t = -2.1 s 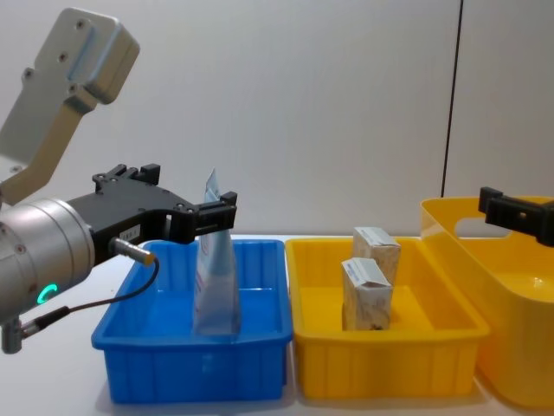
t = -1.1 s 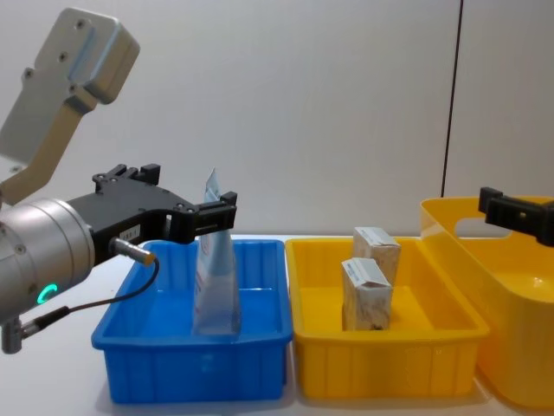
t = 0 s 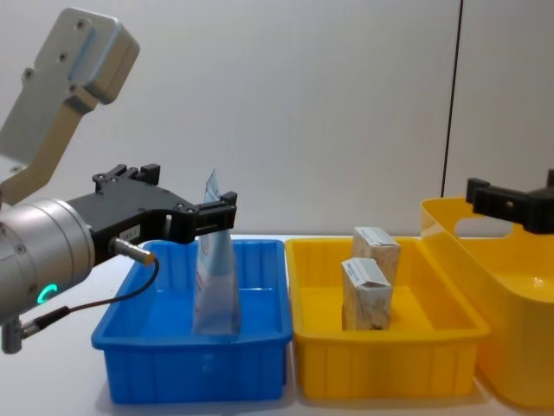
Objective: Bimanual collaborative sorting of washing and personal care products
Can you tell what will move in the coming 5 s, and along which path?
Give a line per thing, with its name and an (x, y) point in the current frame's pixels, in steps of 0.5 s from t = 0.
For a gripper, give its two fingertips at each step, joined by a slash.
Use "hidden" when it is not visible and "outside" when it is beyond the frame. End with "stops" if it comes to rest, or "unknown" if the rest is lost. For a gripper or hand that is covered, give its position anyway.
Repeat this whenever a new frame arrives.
white and yellow soap box: (367, 300) (367, 300) (367, 300) (367, 300) (367, 300) (367, 299) (366, 299) (366, 298) (361, 259) (357, 219) (400, 179)
right gripper: (471, 193)/(552, 180) (422, 212)/(497, 199) (373, 232)/(441, 218) (347, 264)/(413, 248) (335, 289)/(398, 270) (334, 296)/(391, 277) (339, 296)/(387, 280) (344, 296)/(383, 283) (342, 250)/(380, 240) (340, 204)/(378, 196) (386, 159)/(425, 152)

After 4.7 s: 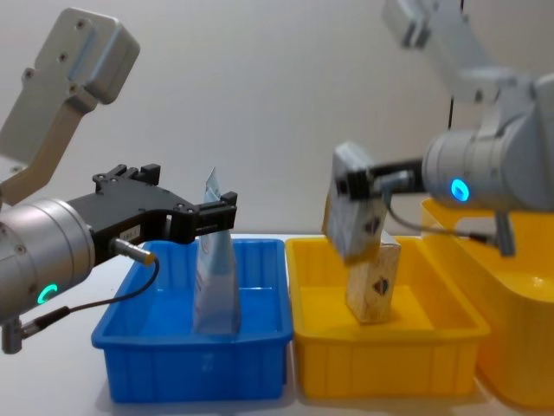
white and yellow soap box: (355, 204) (431, 162) (507, 121) hidden hidden hidden hidden hidden hidden hidden hidden
left gripper: (153, 172)/(231, 209) (153, 172)/(231, 209) (153, 172)/(231, 209) (153, 172)/(231, 209) (153, 172)/(231, 209) (153, 172)/(231, 209) (159, 171)/(237, 207) (178, 189)/(252, 227) (189, 210)/(262, 248) (197, 231)/(270, 270) (198, 226)/(267, 267)
right gripper: (339, 185)/(377, 179) (418, 142)/(457, 135) (496, 99)/(536, 91) outside outside outside outside outside outside outside outside

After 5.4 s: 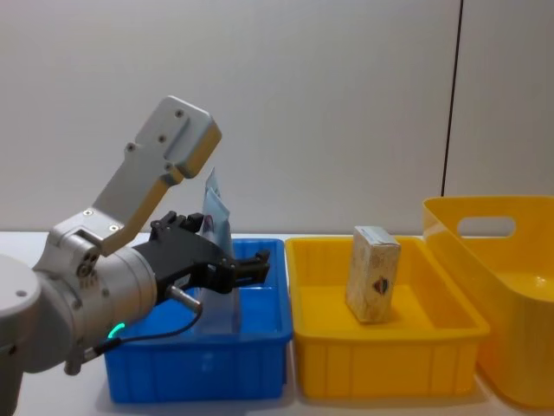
light blue and white cleanser tube: (216, 272) (216, 272) (218, 271) (223, 269) (220, 266) (216, 262) (228, 212) (245, 150) (278, 106) (311, 63) (327, 41)
left gripper: (198, 222)/(264, 265) (200, 220)/(265, 264) (208, 222)/(259, 259) (223, 233)/(246, 249) (226, 230)/(242, 239) (224, 222)/(239, 229) (235, 170)/(250, 176) (249, 107)/(263, 113) (277, 63)/(292, 67) (306, 18)/(320, 21) (319, 0)/(334, 2)
right gripper: outside outside outside outside outside outside outside outside outside (526, 183)/(552, 169) (506, 172)/(544, 157)

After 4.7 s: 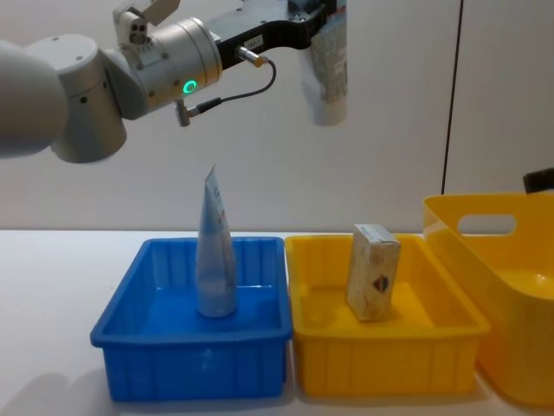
light blue and white cleanser tube: (325, 45) (329, 39) (332, 34) stops
right gripper: (526, 183)/(552, 169) (492, 165)/(538, 149) (470, 159)/(532, 140) (461, 166)/(531, 142) (444, 161)/(511, 134) (423, 155)/(484, 125) (395, 146)/(452, 112) (370, 133)/(424, 94) (349, 126)/(404, 84) (331, 120)/(384, 75) (316, 115)/(368, 70)

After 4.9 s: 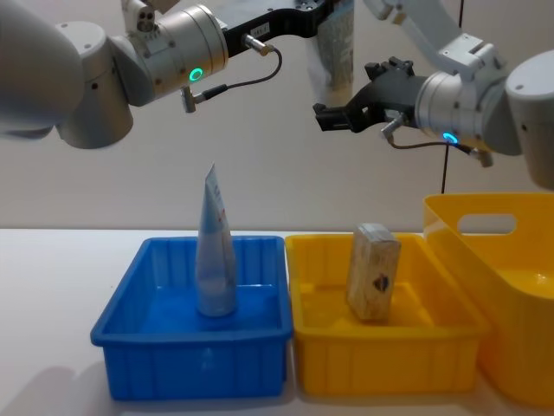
light blue and white cleanser tube: (332, 33) (332, 33) (332, 33) (330, 33) (330, 33) (330, 33) (356, 21) (406, 9) (468, 16) (505, 39) (518, 77)
left gripper: (324, 0)/(338, 0) (324, 0)/(338, 0) (324, 0)/(338, 0) (324, 0)/(338, 0) (324, 0)/(338, 0) (318, 0)/(345, 0) (298, 0)/(354, 4) (287, 0)/(360, 7) stops
right gripper: (319, 116)/(370, 71) (306, 110)/(358, 67) (304, 100)/(353, 63) (306, 94)/(347, 66) (307, 92)/(345, 68) (307, 92)/(345, 68) (331, 78)/(369, 56) (378, 65)/(417, 44) (441, 73)/(481, 54) (481, 96)/(520, 80) (497, 137)/(534, 122)

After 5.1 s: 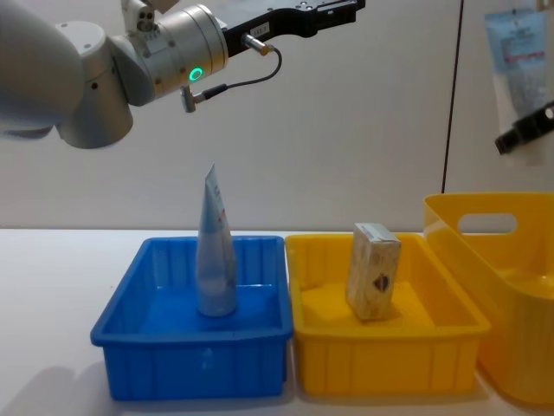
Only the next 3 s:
light blue and white cleanser tube: (520, 85) (538, 146) (529, 209) (521, 271) hidden hidden hidden
right gripper: (499, 146)/(537, 131) (519, 200)/(552, 185) (526, 229)/(552, 213) (534, 258)/(552, 241) (535, 266)/(552, 248) stops

